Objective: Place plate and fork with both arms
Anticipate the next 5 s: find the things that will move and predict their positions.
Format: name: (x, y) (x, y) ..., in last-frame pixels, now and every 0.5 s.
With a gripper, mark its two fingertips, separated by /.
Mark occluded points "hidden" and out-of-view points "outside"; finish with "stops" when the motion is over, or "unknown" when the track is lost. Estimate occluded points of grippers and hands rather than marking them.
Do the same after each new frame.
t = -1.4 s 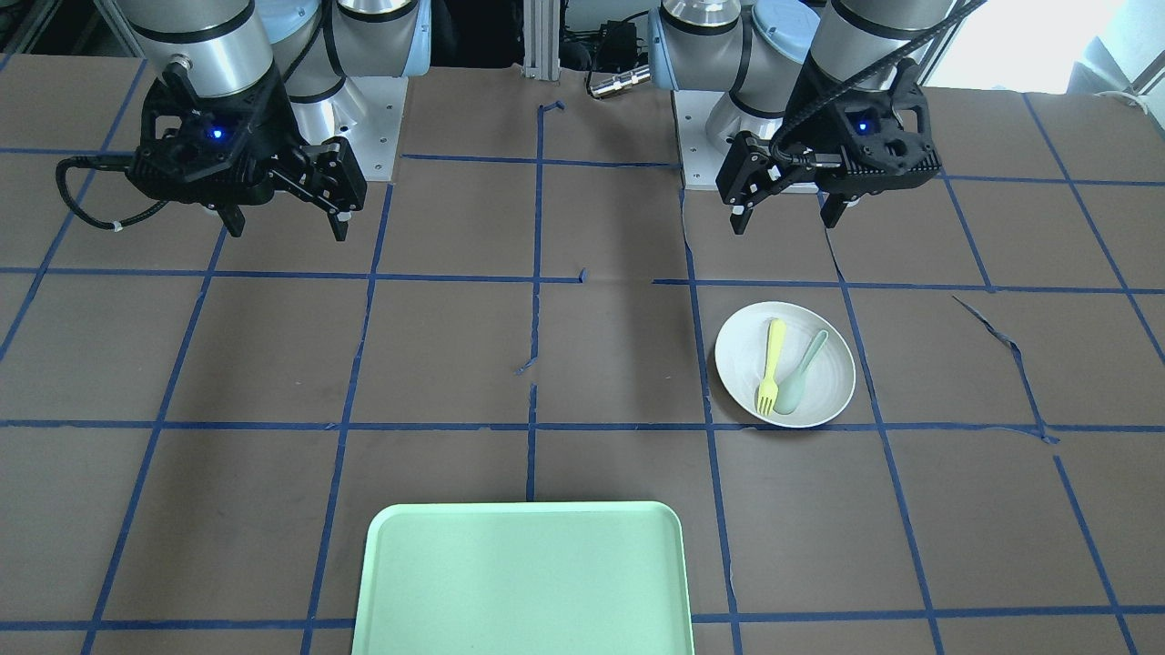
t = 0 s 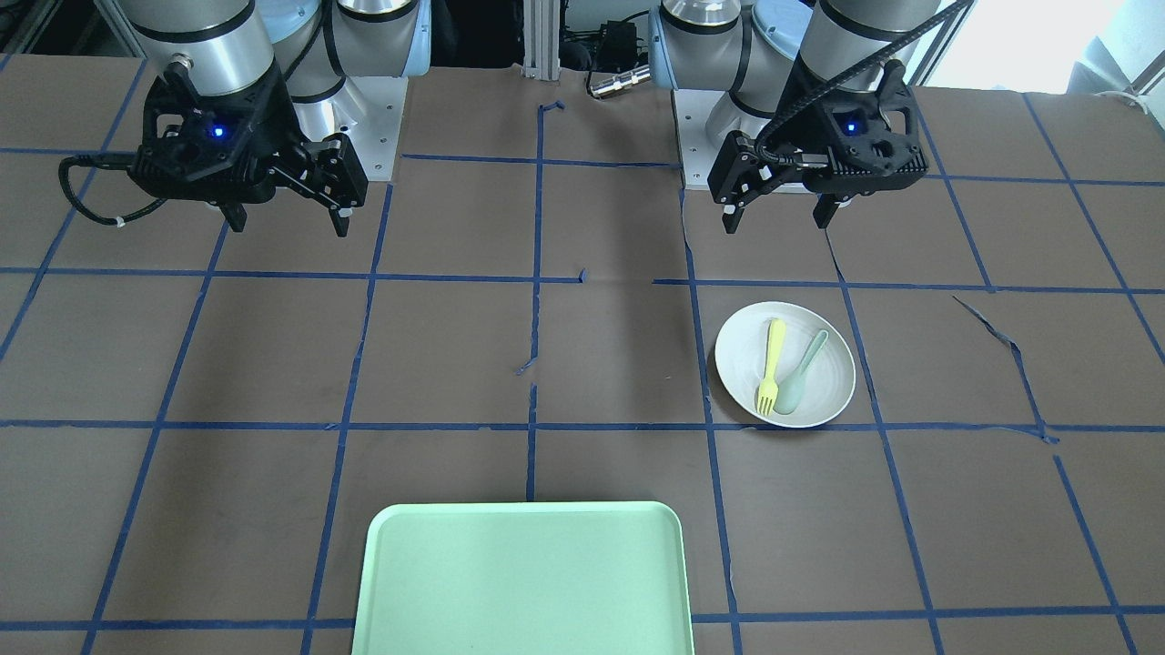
white round plate: (785, 364) (785, 364) (785, 364) (785, 364) (785, 364) (785, 364) (785, 364) (780, 380) (770, 406) (717, 458) (658, 506)
yellow plastic fork: (770, 366) (770, 366) (770, 366) (770, 366) (770, 366) (770, 366) (770, 366) (765, 383) (755, 409) (702, 460) (645, 509)
pale green spoon: (801, 373) (801, 373) (801, 373) (801, 373) (801, 373) (801, 373) (801, 373) (797, 388) (788, 411) (736, 462) (680, 511)
robot's left gripper: (813, 224)/(730, 229) (813, 224)/(730, 228) (813, 223)/(730, 228) (813, 233)/(732, 238) (840, 303)/(774, 303) (872, 346)/(817, 339) (866, 368)/(826, 363) (848, 374)/(841, 373) (837, 399)/(833, 399) (799, 435)/(796, 435) (718, 509)/(715, 509)

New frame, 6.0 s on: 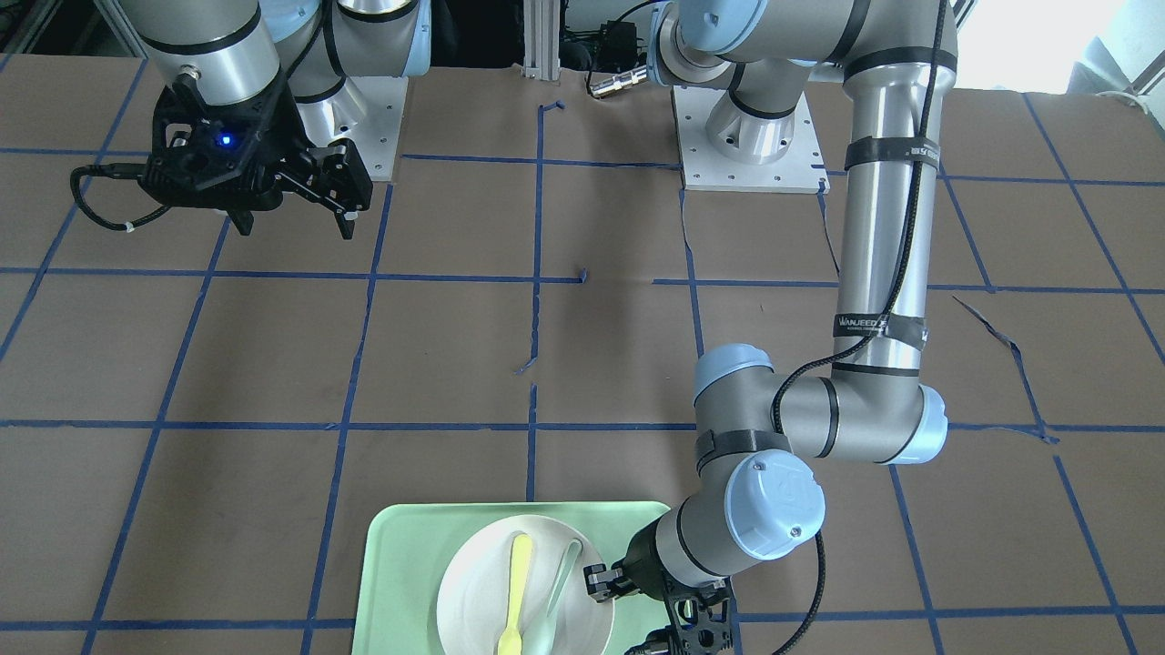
robot's left gripper: (603, 592)/(598, 593) (680, 566)/(623, 572) (795, 417)/(716, 422) (788, 292)/(706, 296) (783, 281)/(702, 285) stops
robot's right gripper: (347, 234)/(254, 231) (346, 235)/(253, 231) (347, 235)/(254, 232) (347, 243)/(254, 240) (405, 342)/(313, 348) (490, 502)/(402, 507) (524, 586)/(447, 579) (551, 584)/(487, 579) (546, 579)/(502, 575) (533, 579)/(511, 577) (529, 573)/(506, 572)

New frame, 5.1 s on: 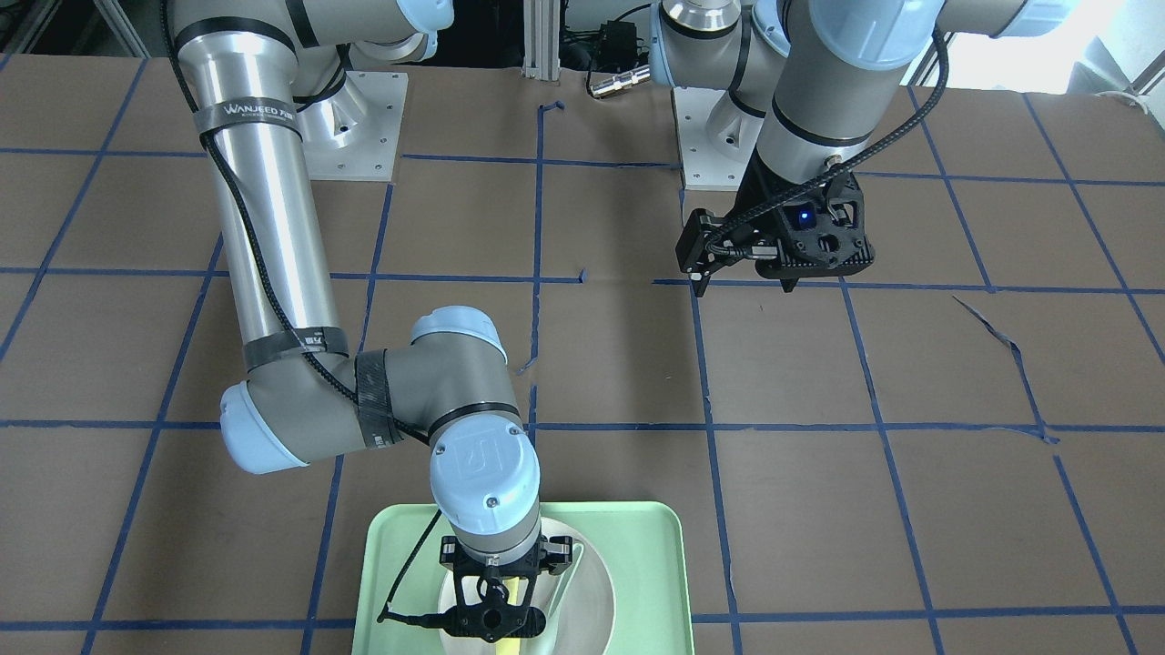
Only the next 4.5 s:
yellow plastic fork: (515, 600) (481, 602) (447, 603) (414, 604) stops
robot's right gripper: (525, 570)/(503, 570) (460, 556)/(437, 557) (429, 562)/(407, 564) (431, 574)/(408, 576) (442, 544)/(370, 548) (375, 393)/(290, 391) (351, 246)/(261, 241) stops

